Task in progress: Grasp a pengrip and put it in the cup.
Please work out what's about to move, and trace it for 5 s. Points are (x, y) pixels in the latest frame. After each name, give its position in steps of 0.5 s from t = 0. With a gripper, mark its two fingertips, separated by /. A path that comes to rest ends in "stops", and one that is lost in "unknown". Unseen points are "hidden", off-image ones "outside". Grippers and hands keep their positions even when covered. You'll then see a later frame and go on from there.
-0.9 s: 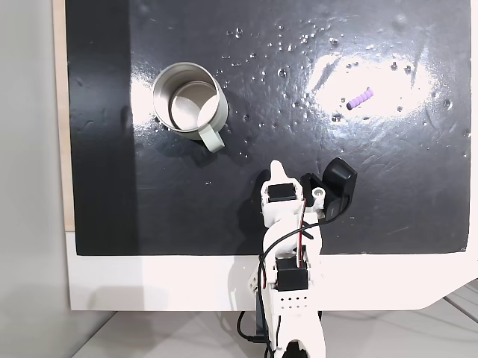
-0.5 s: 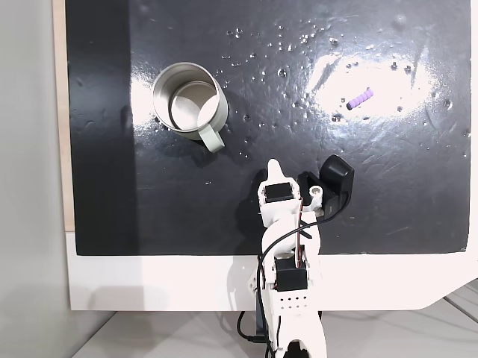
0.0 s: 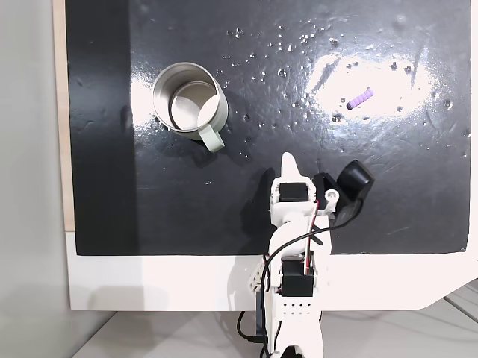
gripper: (292, 155)/(292, 155) (340, 138)/(340, 138) (367, 120)/(367, 120) (379, 111)/(379, 111) (376, 107)/(376, 106) (383, 98)/(383, 98) (388, 96)/(388, 96) (392, 90)/(395, 77) (360, 103)/(358, 87) (358, 108)/(351, 85) (367, 111)/(361, 90)

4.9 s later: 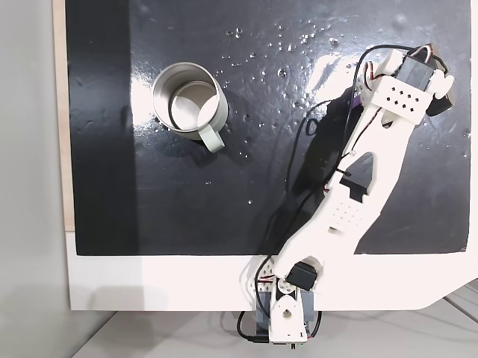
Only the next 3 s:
gripper: (365, 114)/(358, 91) (370, 105)/(370, 104) (367, 92)/(366, 91) (320, 69)/(320, 67) (227, 73)/(227, 72) (191, 92)/(191, 91) (192, 93)/(167, 54)

